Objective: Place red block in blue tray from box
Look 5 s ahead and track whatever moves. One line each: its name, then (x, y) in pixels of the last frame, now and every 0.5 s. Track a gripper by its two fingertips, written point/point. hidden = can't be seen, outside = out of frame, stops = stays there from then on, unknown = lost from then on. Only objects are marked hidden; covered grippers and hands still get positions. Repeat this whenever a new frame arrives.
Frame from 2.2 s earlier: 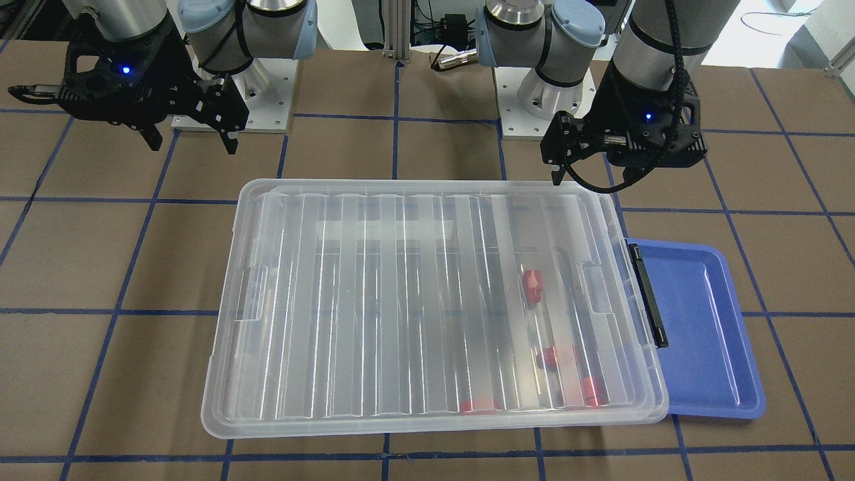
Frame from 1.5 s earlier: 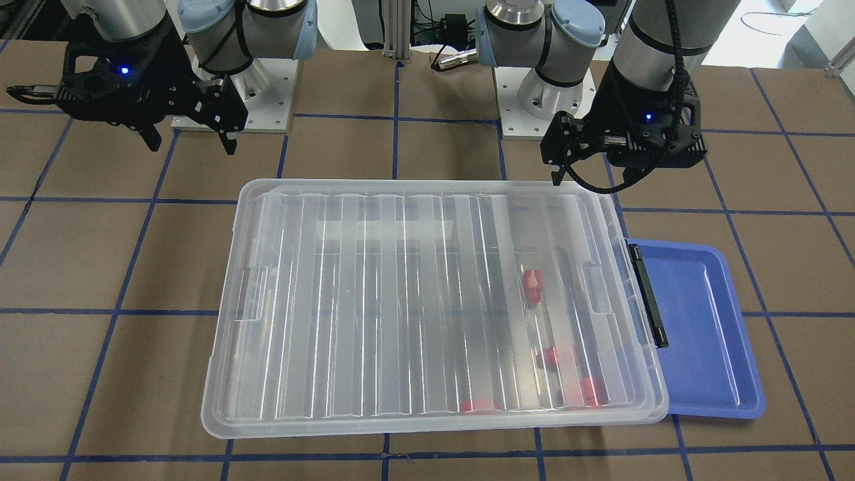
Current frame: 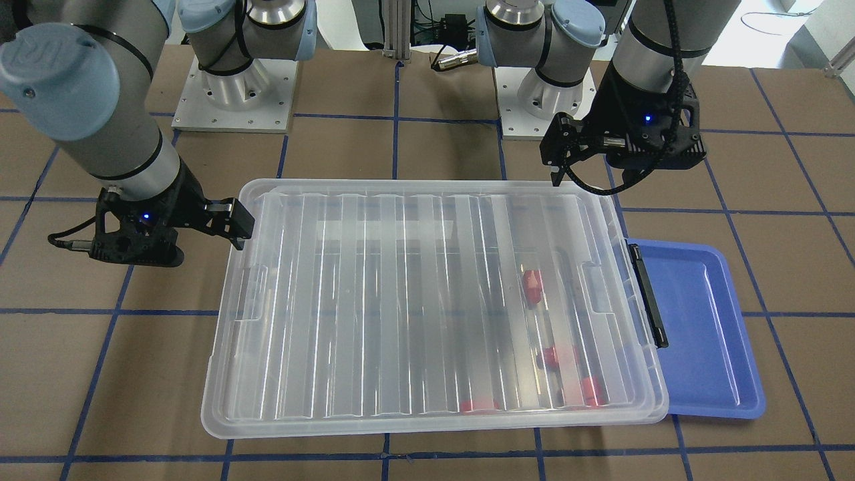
clear plastic box lid: (432, 303) (432, 303) (419, 304) (399, 305) (365, 304) (331, 304) (303, 303) (284, 302) (277, 302) stops
robot's left gripper: (622, 183)/(557, 182) (622, 183)/(557, 182) (622, 183)/(557, 183) (622, 183)/(557, 183) (622, 183)/(557, 183) (621, 183)/(557, 183) (621, 184)/(556, 183) (621, 185)/(556, 184) (612, 207)/(551, 207) (593, 233)/(536, 233) (575, 252)/(523, 253)
robot's right gripper: (239, 240)/(177, 236) (241, 275)/(180, 270) (241, 285)/(182, 280) (215, 294)/(156, 287) (173, 295)/(114, 283) (139, 292)/(78, 280) (111, 287)/(47, 276) (92, 284)/(26, 275) (83, 283)/(17, 274) (89, 272)/(21, 265) (96, 246)/(25, 239)

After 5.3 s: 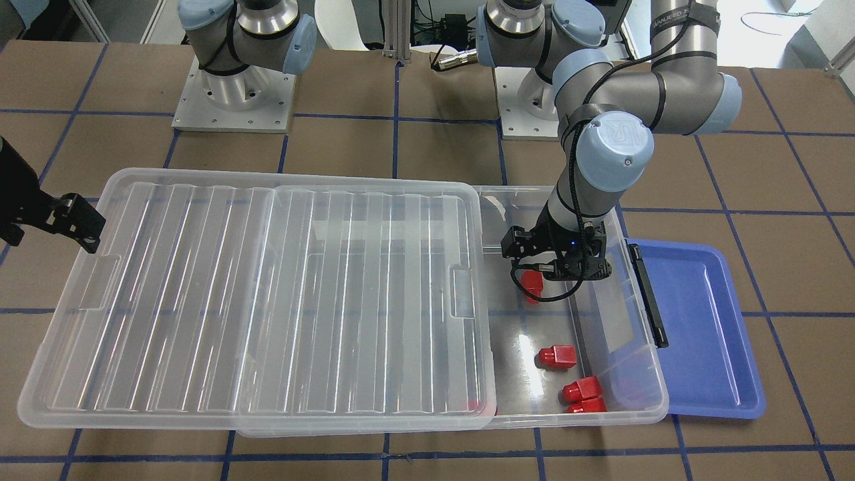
red block: (532, 285) (532, 285) (532, 285) (532, 285) (533, 283) (544, 271) (586, 260) (663, 252) (680, 267) (682, 288) (684, 309)
robot's left gripper: (566, 260)/(516, 261) (557, 269)/(510, 270) (553, 277)/(507, 277) (549, 283)/(510, 283) (540, 286)/(523, 286) (545, 276)/(527, 276) (571, 251)/(551, 251) (661, 244)/(638, 243) (728, 264)/(707, 260) (709, 298)/(691, 294) (696, 310)/(679, 307)
robot's right gripper: (92, 247)/(21, 239) (88, 245)/(17, 236) (88, 241)/(17, 231) (86, 235)/(14, 226) (83, 232)/(10, 223) (83, 231)/(10, 221) (84, 231)/(11, 221) (80, 239)/(7, 229) (54, 251)/outside (62, 266)/outside (66, 269)/outside

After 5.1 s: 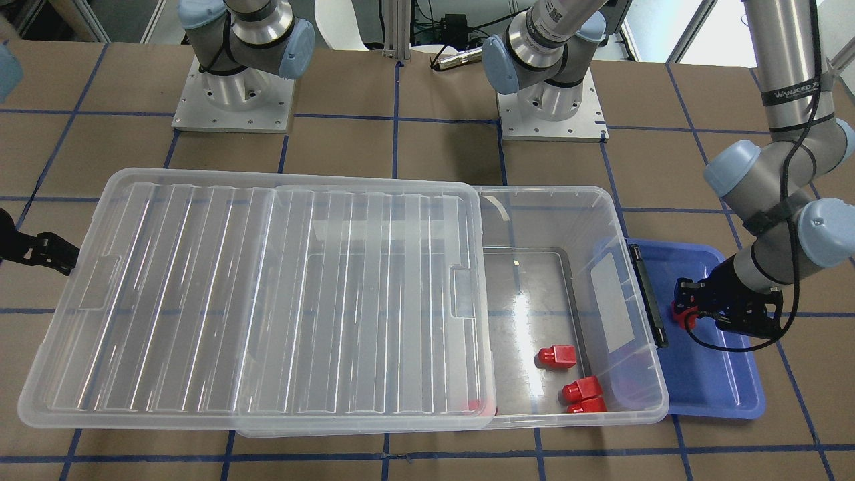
clear plastic box lid: (277, 302) (281, 302) (299, 303) (317, 304) (346, 305) (384, 304) (409, 303) (428, 303) stops
robot's left gripper: (695, 312)/(677, 309) (716, 311)/(676, 304) (738, 281)/(684, 272) (722, 244)/(662, 234) (660, 221)/(596, 213) (613, 214)/(550, 208) (596, 209)/(532, 206) (601, 203)/(537, 200) (606, 202)/(542, 200) (610, 196)/(545, 194) (609, 194)/(544, 192)
robot's right gripper: (67, 268)/outside (78, 268)/(12, 263) (85, 271)/(20, 265) (112, 277)/(49, 272) (144, 280)/(84, 271) (184, 281)/(124, 270) (213, 281)/(155, 268) (222, 280)/(165, 267) (217, 273)/(157, 261) (194, 240)/(129, 225) (224, 206)/(158, 195)

